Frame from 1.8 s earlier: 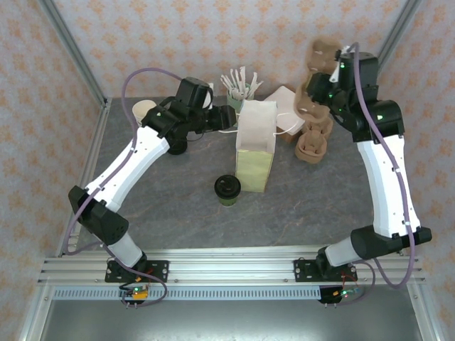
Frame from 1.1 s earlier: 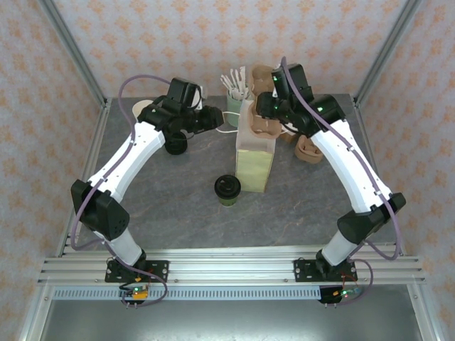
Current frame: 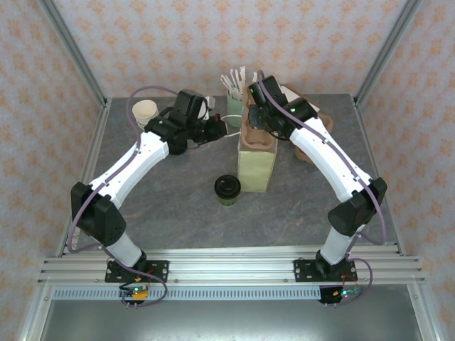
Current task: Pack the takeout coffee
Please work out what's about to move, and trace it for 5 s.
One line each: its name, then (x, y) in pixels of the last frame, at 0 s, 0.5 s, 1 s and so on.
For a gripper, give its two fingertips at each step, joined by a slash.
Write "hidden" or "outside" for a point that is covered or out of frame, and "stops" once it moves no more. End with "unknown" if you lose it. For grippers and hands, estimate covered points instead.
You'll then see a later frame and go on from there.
brown pulp cup carrier: (258, 118) (260, 128) (260, 141) (259, 153) (259, 153) (259, 154) (259, 155) (261, 156) (261, 156) (261, 159) hidden
robot's right gripper: (256, 117)/(264, 117) (259, 125)/(267, 125) (260, 114)/(268, 115) (260, 120)/(270, 121) (258, 128)/(269, 129) (257, 132)/(268, 132) (255, 136)/(266, 136) (256, 139)/(266, 139) (259, 141)/(269, 141) (258, 149)/(268, 149) (261, 158)/(270, 158)

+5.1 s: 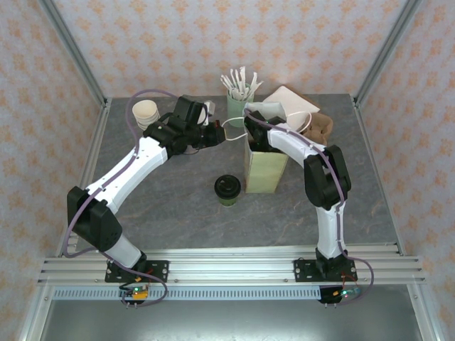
green coffee cup with black lid: (227, 190) (227, 190) (227, 190) (227, 190) (227, 190) (227, 190) (227, 190) (227, 190) (227, 189) (222, 183) (218, 177)
robot's left gripper: (224, 136)/(225, 136) (224, 135)/(224, 135) (223, 138)/(223, 138) (224, 140)/(226, 140) (206, 127)/(223, 125) (147, 140)/(165, 133) (149, 144)/(167, 136) (150, 144)/(167, 136) (150, 144)/(168, 137) stops
robot's right gripper: (260, 161)/(269, 160) (259, 160)/(269, 160) (257, 146)/(269, 146) (257, 114)/(272, 115) (245, 131)/(262, 125) (211, 182)/(230, 166) (216, 189)/(235, 172) (219, 191)/(236, 177) (221, 193)/(237, 180) (223, 192)/(236, 181) (215, 178)/(229, 169)

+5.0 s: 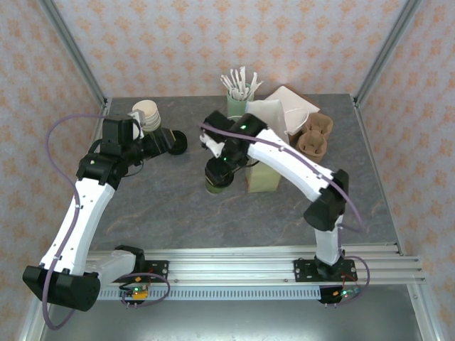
paper bag with white handles: (266, 146) (266, 146) (266, 146) (269, 145) (270, 147) (267, 147) (259, 149) (250, 150) stops
green coffee cup with black lid: (218, 177) (226, 147) (269, 114) (277, 117) (279, 131) (273, 139) (267, 139) (261, 139) (261, 141) stops
robot's left gripper: (153, 144)/(170, 137) (168, 135)/(184, 127) (209, 122)/(224, 115) (235, 131)/(237, 130) (235, 139)/(236, 139) (228, 135)/(228, 135) (226, 134)/(226, 134) (221, 140)/(221, 140) stops
robot's right gripper: (216, 179)/(229, 169) (228, 148)/(244, 142) (272, 116)/(289, 116) (275, 118)/(292, 120) (277, 131)/(295, 130) (269, 137)/(287, 134) (261, 140)/(277, 137) (256, 138)/(272, 134) (256, 137)/(272, 132) (257, 143)/(273, 138) (257, 145)/(272, 140)

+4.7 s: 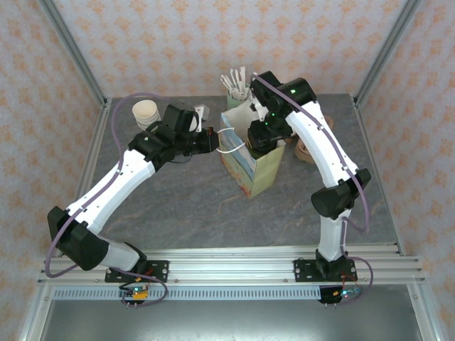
green coffee cup with black lid: (261, 143) (261, 145) (260, 146) (258, 147) (256, 146) (255, 146) (254, 147) (254, 149) (255, 150) (255, 151) hidden
robot's right gripper: (257, 144)/(273, 139) (257, 146)/(273, 141) (256, 149)/(272, 143) (253, 149)/(268, 144) (252, 148)/(266, 142) (252, 149)/(265, 142) (249, 152)/(262, 144) (250, 152)/(263, 144) (251, 155)/(263, 147) (252, 156)/(264, 149) (252, 160)/(264, 153)

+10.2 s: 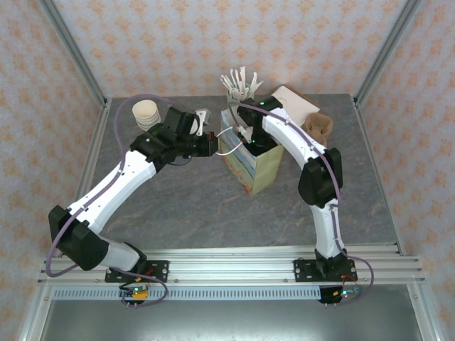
robot's left gripper: (218, 144)/(218, 144) (218, 144)/(218, 144) (217, 144)/(218, 144) (217, 145)/(218, 145) (217, 146)/(217, 146) (217, 146)/(217, 146) (217, 146)/(217, 146) (213, 142)/(221, 142) (176, 118)/(194, 114) (162, 121)/(179, 115) (171, 118)/(187, 112)
robot's right gripper: (252, 167)/(264, 161) (251, 167)/(264, 160) (250, 166)/(265, 157) (249, 166)/(265, 157) (245, 164)/(261, 155) (244, 155)/(261, 145) (243, 142)/(261, 133) (249, 128)/(270, 120) (256, 126)/(278, 118) (303, 94)/(326, 100) (280, 82)/(289, 87)

